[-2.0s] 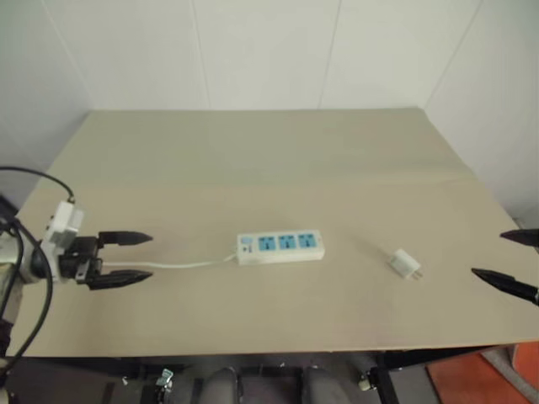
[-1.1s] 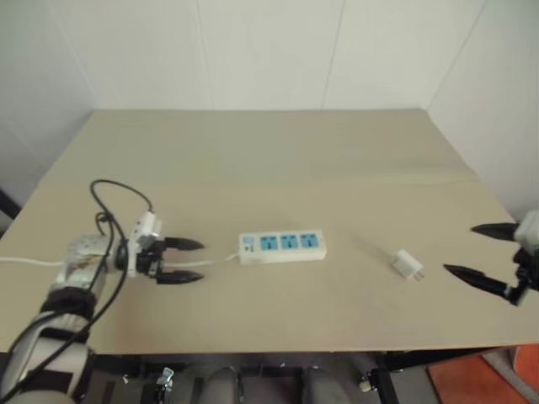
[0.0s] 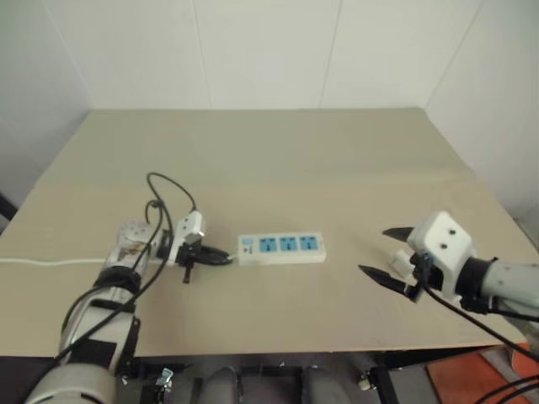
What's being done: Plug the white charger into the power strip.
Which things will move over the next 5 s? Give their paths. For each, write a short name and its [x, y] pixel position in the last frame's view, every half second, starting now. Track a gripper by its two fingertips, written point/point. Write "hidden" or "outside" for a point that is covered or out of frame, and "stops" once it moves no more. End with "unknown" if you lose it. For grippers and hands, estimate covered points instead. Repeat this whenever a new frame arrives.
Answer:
white power strip with blue sockets: [281, 248] [283, 255] [288, 256] [285, 256] [284, 256] [284, 256] [285, 258] [287, 260] [292, 261] stops
left gripper: [230, 255]/[233, 262] [236, 262]/[243, 281] [234, 224]/[239, 256] [248, 232]/[251, 263] [252, 243]/[254, 274] [255, 243]/[258, 275] [254, 243]/[260, 272] [255, 244]/[260, 274] [259, 243]/[264, 274] stops
right gripper: [382, 232]/[358, 266] [378, 234]/[355, 267] [377, 235]/[354, 267] [380, 235]/[356, 267] [384, 234]/[359, 265] [385, 230]/[358, 259] [393, 227]/[368, 258] [403, 229]/[386, 255] [399, 247]/[397, 254] [393, 257]/[390, 266] [391, 255]/[387, 264]

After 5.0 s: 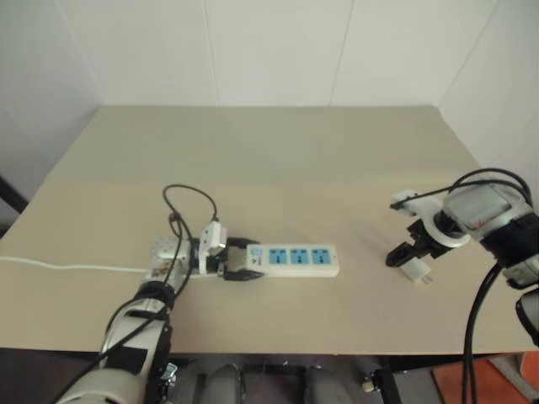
white power strip with blue sockets: [292, 261] [292, 261] [291, 261] [291, 261] [285, 264] [280, 267] stops
white charger: [414, 268] [411, 254] [407, 239] [373, 208] [298, 208] [278, 229] [269, 239] [264, 245] stops
left gripper: [260, 243]/[265, 274] [260, 243]/[264, 274] [259, 243]/[263, 274] [259, 244]/[264, 274] [253, 247]/[258, 279] stops
right gripper: [391, 255]/[387, 264] [387, 242]/[383, 250] [384, 229]/[380, 237] [360, 197]/[352, 208] [291, 193]/[285, 209] [271, 215]/[265, 230] [262, 225]/[256, 240] [258, 231]/[252, 246] [258, 231]/[253, 246] [260, 231]/[254, 246] [261, 235]/[255, 249]

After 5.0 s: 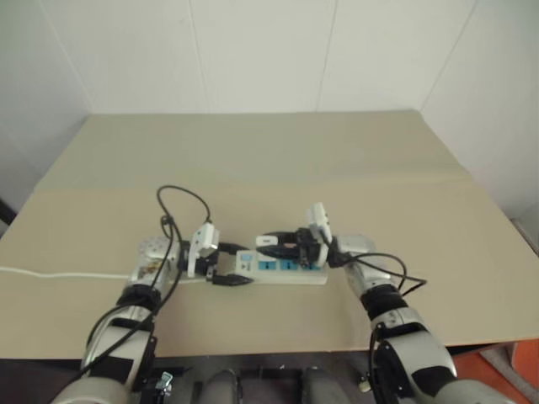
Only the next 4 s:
left gripper: [250, 249]/[254, 280] [250, 251]/[254, 281] [248, 251]/[252, 281] [247, 252]/[251, 282] [248, 252]/[251, 283] [246, 242]/[243, 277] [178, 242]/[174, 279] [185, 242]/[182, 279] [189, 242]/[185, 279]
right gripper: [261, 235]/[255, 249] [261, 239]/[256, 254] [259, 238]/[253, 252] [258, 239]/[252, 254] [258, 233]/[251, 263] [278, 237]/[273, 268] [367, 240]/[366, 279] [386, 245]/[383, 284] [395, 249]/[392, 289]

